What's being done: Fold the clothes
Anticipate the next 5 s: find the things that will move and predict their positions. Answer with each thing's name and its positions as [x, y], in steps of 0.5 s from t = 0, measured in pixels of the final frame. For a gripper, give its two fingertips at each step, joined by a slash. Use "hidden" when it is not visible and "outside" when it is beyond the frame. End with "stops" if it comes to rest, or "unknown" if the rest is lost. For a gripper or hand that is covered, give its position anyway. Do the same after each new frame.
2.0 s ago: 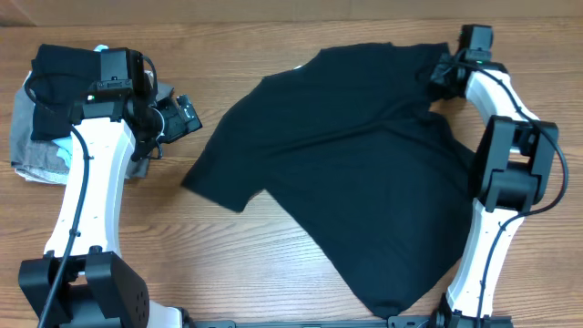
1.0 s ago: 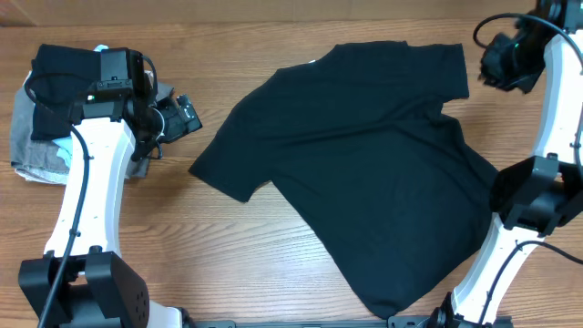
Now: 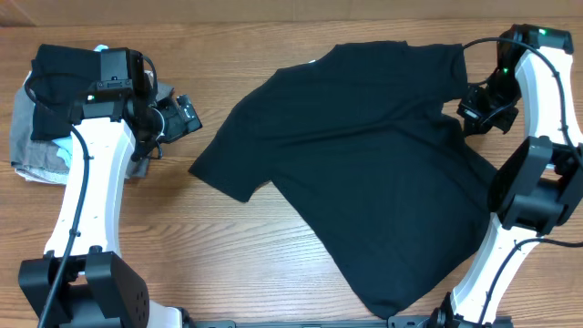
robot's left gripper: [154, 144]/[194, 122] [154, 144]/[194, 122] [154, 144]/[194, 122] [154, 144]/[194, 122] [154, 144]/[194, 122] [154, 144]/[194, 122] [153, 127]/[192, 104] [246, 93]/[246, 93] [260, 99]/[260, 99] [257, 112]/[257, 112] [244, 145]/[244, 145]
robot's right gripper: [463, 135]/[463, 135] [454, 134]/[470, 141] [462, 145]/[465, 146] [476, 136]/[476, 136] [475, 123]/[493, 130] [496, 77]/[537, 99] [508, 68]/[549, 93] stops

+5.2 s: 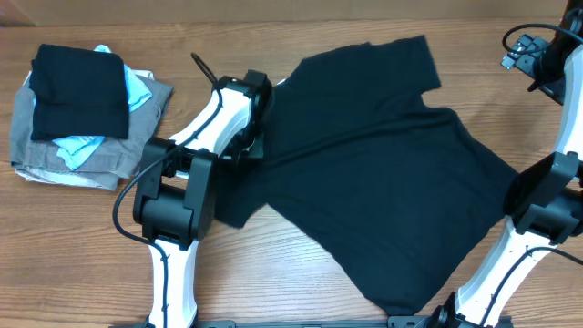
black t-shirt: [358, 169] [355, 169] [354, 169] [354, 169] [335, 164] [318, 160] [315, 159] stops
robot's left gripper: [236, 164]/[236, 164] [239, 105]/[239, 105] [280, 56]/[280, 56] [283, 92]/[283, 92] [245, 98]/[245, 98] [216, 100]/[216, 100] [273, 39]/[273, 39] [280, 56]/[280, 56] [264, 53]/[264, 53] [250, 43]/[253, 42] [226, 16]/[238, 13]

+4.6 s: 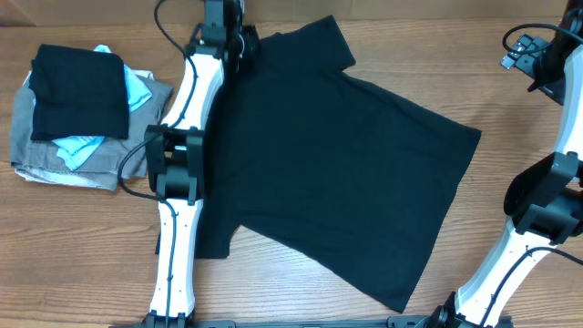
black t-shirt: [312, 159] [312, 159] [312, 159] [312, 159] [312, 159] [312, 159] [312, 159] [312, 159] [320, 155] [331, 148] [335, 147]
robot's left gripper: [247, 35]/[256, 33] [218, 17]/[230, 14] [201, 72]/[223, 67] [187, 84]/[235, 73] stops
robot's right gripper: [508, 68]/[549, 93] [508, 68]/[549, 93] [508, 68]/[549, 93] [508, 68]/[549, 93] [481, 83]/[517, 111] [485, 119]/[485, 119] [434, 185]/[434, 185] [437, 197]/[437, 197] [450, 176]/[450, 176] [470, 147]/[473, 149] [503, 117]/[514, 124]

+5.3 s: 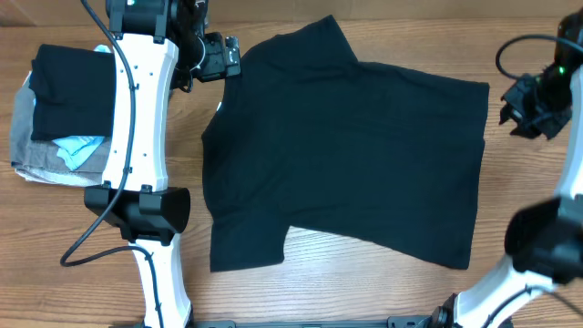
robot's right gripper: [500, 128]/[510, 136] [468, 198]/[487, 217] [443, 236]/[458, 257] [440, 245]/[455, 268] [439, 253]/[457, 280] [444, 251]/[456, 270] [448, 258]/[451, 263] [450, 260]/[450, 260] [441, 255]/[453, 274] [439, 253]/[446, 266] [441, 259]/[441, 259]

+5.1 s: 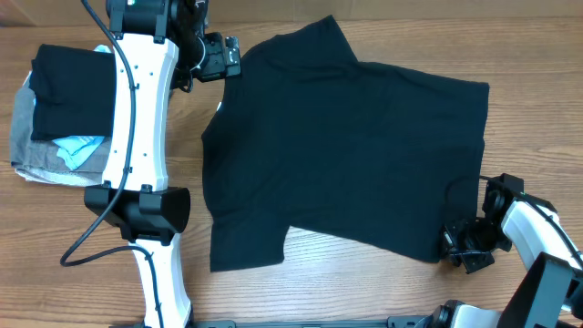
robot's left gripper: [187, 83]/[235, 72] [187, 83]/[235, 73] [174, 117]/[226, 106] [173, 229]/[217, 218] [194, 253]/[229, 239] [202, 253]/[230, 240] [205, 251]/[229, 240] [223, 240]/[241, 233] [234, 260]/[235, 260] [225, 252]/[225, 252] [224, 192]/[224, 192]
robot's right gripper: [441, 259]/[441, 259] [441, 259]/[441, 259] [441, 259]/[441, 260] [441, 259]/[441, 260] [441, 259]/[441, 260] [441, 259]/[441, 260] [441, 259]/[441, 260] [441, 259]/[441, 260] [441, 264]/[441, 264] [453, 251]/[453, 251] [464, 229]/[464, 229]

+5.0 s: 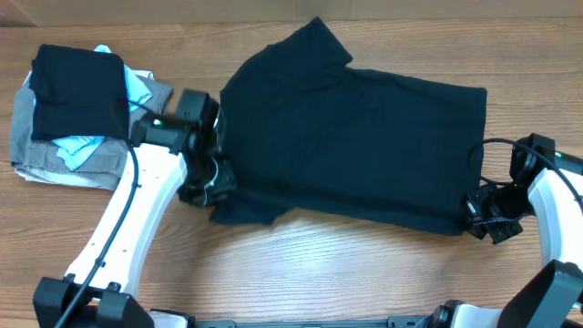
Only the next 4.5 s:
black t-shirt: [341, 137] [347, 128] [346, 127] stops
robot's left gripper: [224, 192]/[224, 192] [239, 145]/[239, 145] [246, 135]/[246, 135] [245, 134]/[246, 134] [249, 121]/[249, 121] [246, 126]/[246, 126] [243, 129]/[243, 129] [224, 125]/[257, 120] [236, 105]/[237, 105] [239, 144]/[239, 144]
robot's right gripper: [464, 229]/[464, 229] [466, 216]/[466, 216] [472, 193]/[472, 193] [475, 179]/[475, 179] [474, 174]/[474, 174] [471, 170]/[471, 171] [466, 163]/[467, 164] [463, 148]/[478, 168] [473, 154]/[478, 159] [459, 178]/[459, 178]

